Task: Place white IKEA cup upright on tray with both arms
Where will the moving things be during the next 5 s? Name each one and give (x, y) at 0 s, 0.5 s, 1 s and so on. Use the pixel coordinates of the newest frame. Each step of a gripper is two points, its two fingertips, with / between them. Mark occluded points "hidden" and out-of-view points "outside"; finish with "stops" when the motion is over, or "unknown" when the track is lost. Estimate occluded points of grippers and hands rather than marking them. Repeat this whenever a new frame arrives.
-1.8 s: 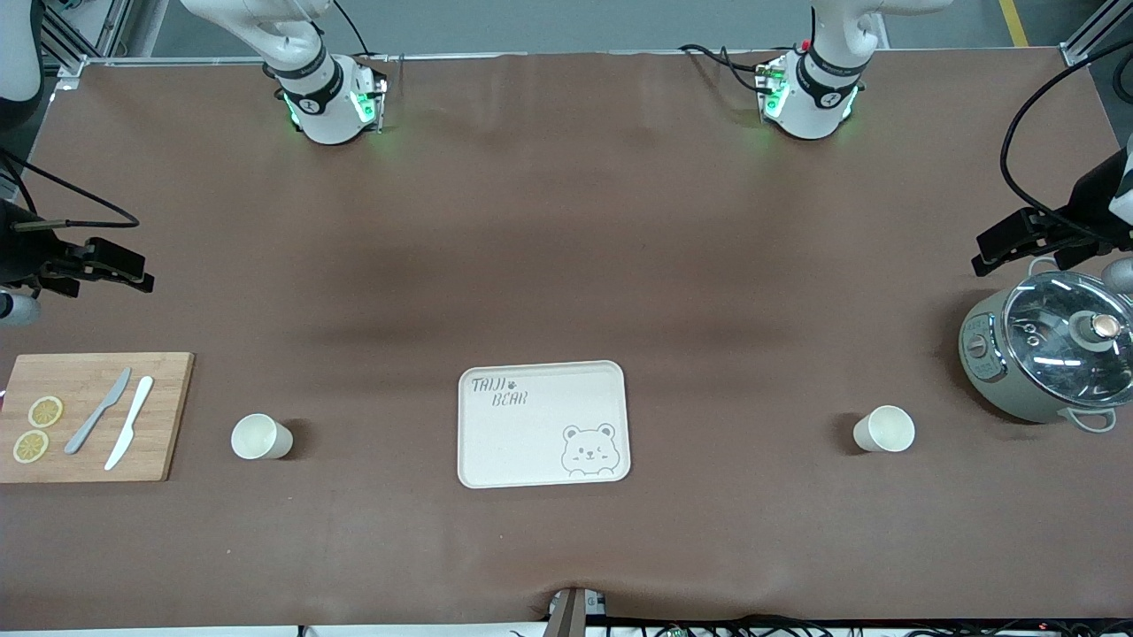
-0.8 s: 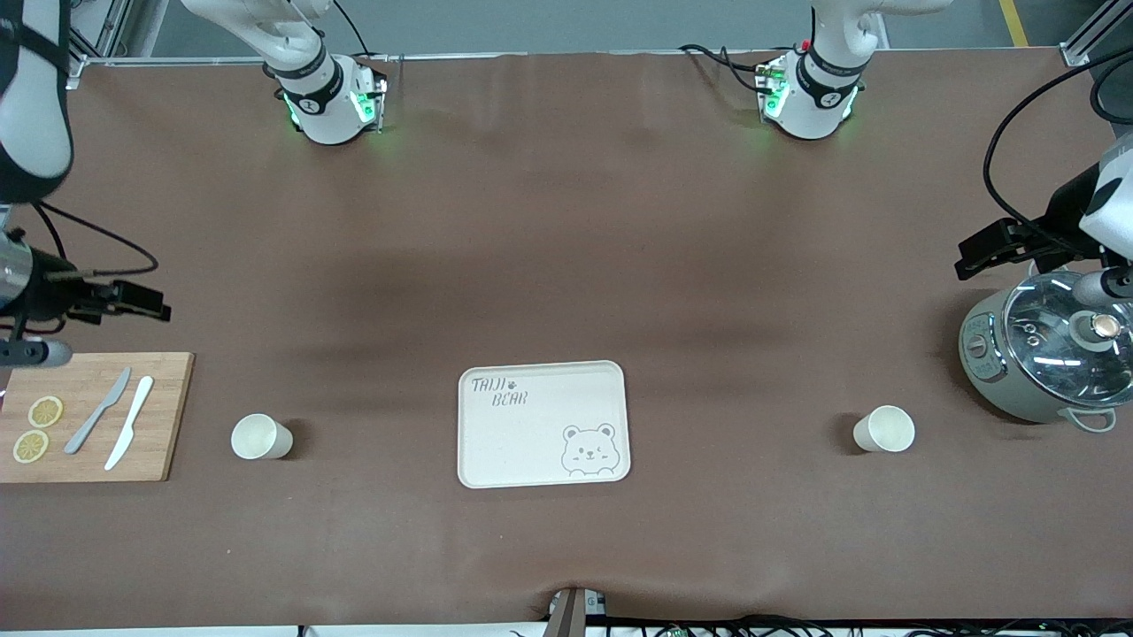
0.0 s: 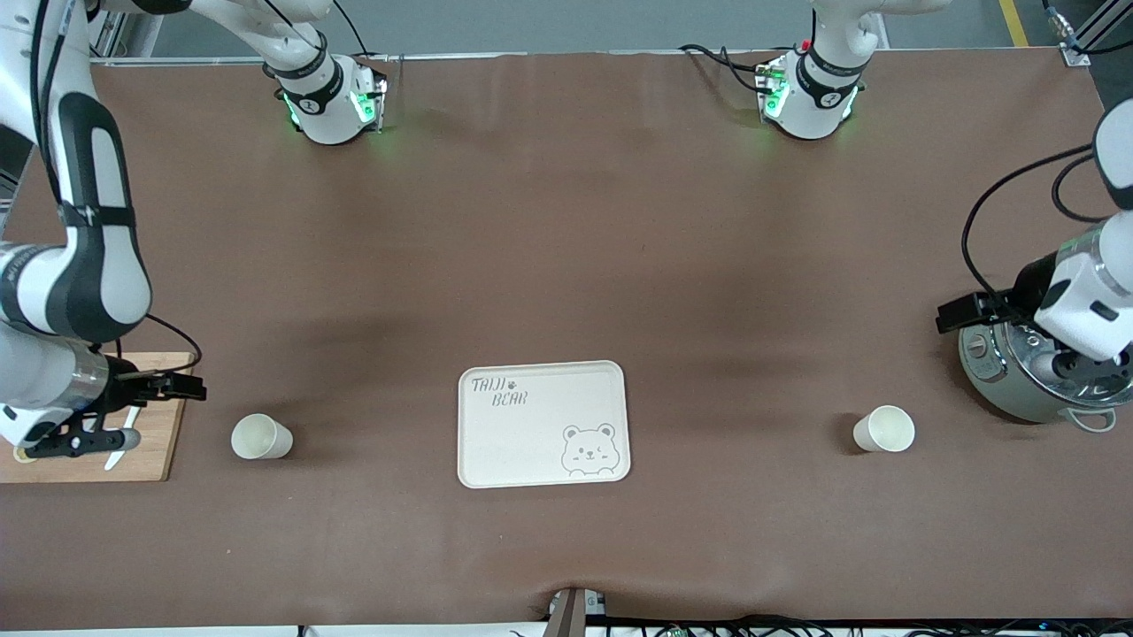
white cup: (260, 437) (260, 437) (260, 437) (260, 437) (260, 437) (260, 437) (260, 439) (261, 443) (270, 445) (289, 446) (340, 444)
white cup: (883, 430) (883, 430) (883, 430) (883, 430) (883, 430) (883, 430) (887, 440) (882, 454) (835, 459) (764, 453) (709, 448)
robot's left gripper: (941, 328)/(1007, 320) (936, 385)/(997, 378) (917, 417)/(974, 410) (896, 432)/(949, 425) (889, 439)/(939, 432) (891, 439)/(922, 435) (904, 441)/(905, 440) (915, 456)/(917, 456) (855, 457)/(857, 457) (783, 447)/(785, 446) (724, 440)/(725, 439)
robot's right gripper: (149, 401)/(203, 395) (177, 423)/(228, 417) (194, 440)/(245, 433) (204, 449)/(253, 442) (207, 449)/(256, 442) (214, 448)/(260, 441) (233, 447)/(252, 444) (244, 447)/(246, 447) (253, 451)/(255, 451) (272, 448)/(274, 448) (326, 442)/(328, 442)

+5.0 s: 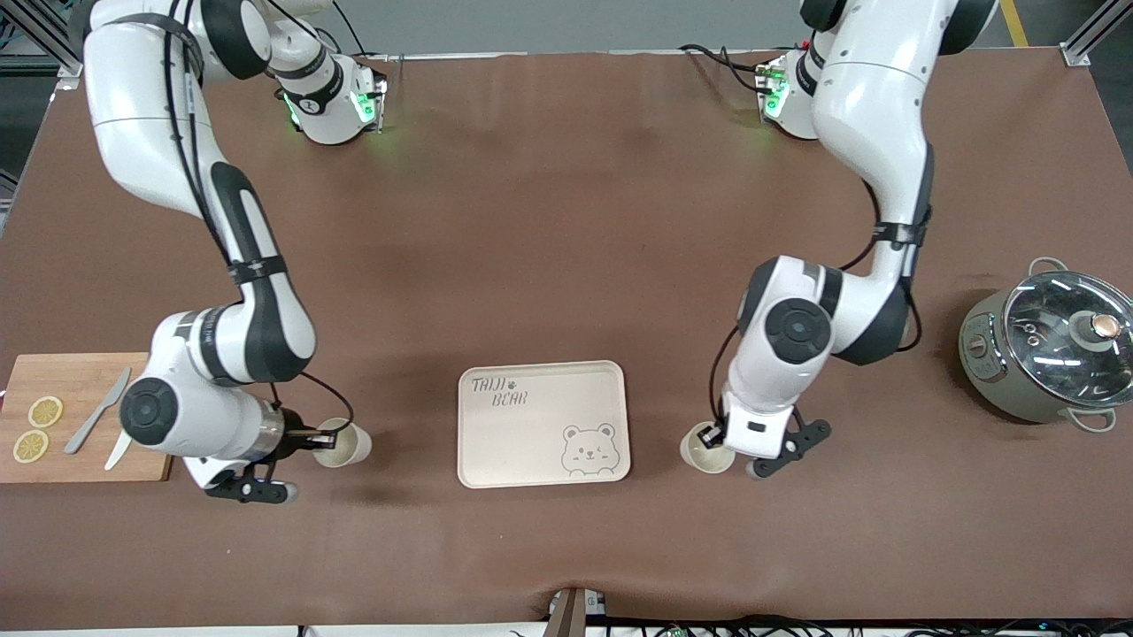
white cup: (342, 444) (410, 428) (471, 414) (493, 417) stops
white cup: (706, 448) (662, 438) (620, 428) (594, 415) (590, 408) stops
robot's left gripper: (721, 440)/(722, 439) (672, 431)/(673, 430) (630, 418)/(631, 417) (608, 406)/(609, 405) (606, 404)/(609, 402) (593, 420)/(626, 399) (636, 436)/(681, 406) (715, 418)/(769, 392) (813, 384)/(874, 364) (886, 354)/(953, 342) (933, 344)/(1003, 337)
robot's right gripper: (329, 442)/(331, 442) (420, 419)/(422, 419) (463, 408)/(465, 408) (479, 411)/(481, 411) (487, 413)/(489, 414) (488, 414)/(490, 415) (483, 412)/(496, 417) (462, 408)/(506, 425) (445, 377)/(493, 394) (391, 292)/(450, 308) (270, 256)/(333, 260)

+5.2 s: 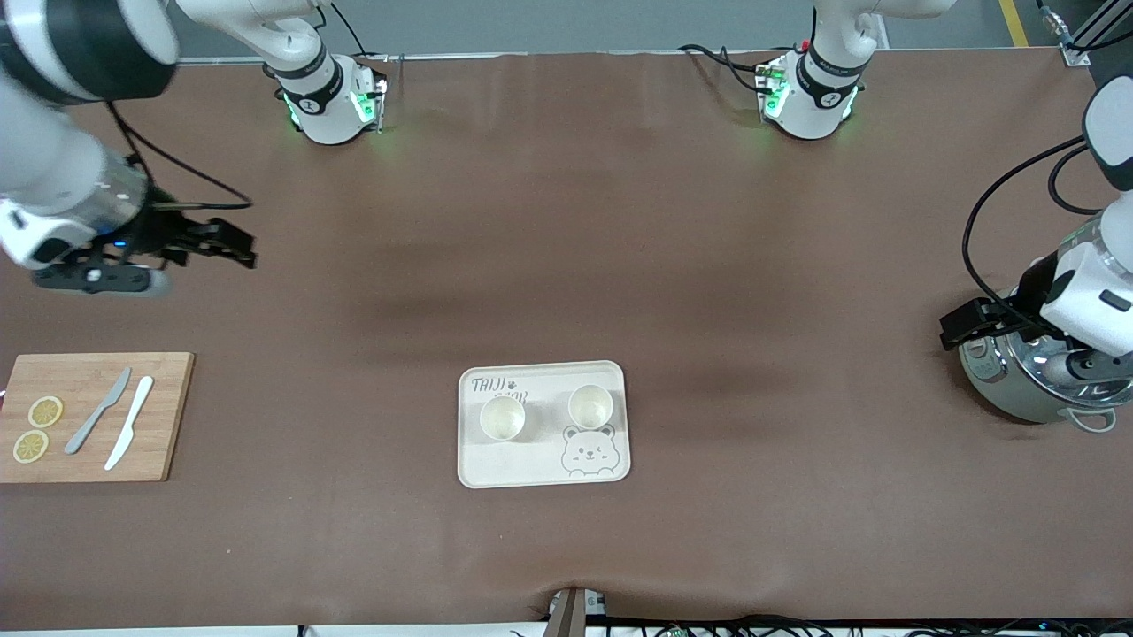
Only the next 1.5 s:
robot's left gripper: (945, 344)/(1016, 337) (980, 340)/(1054, 330) (995, 335)/(1067, 328) (994, 290)/(1069, 284)
robot's right gripper: (193, 260)/(255, 262) (93, 258)/(157, 262) (62, 214)/(131, 217) (54, 200)/(125, 203)

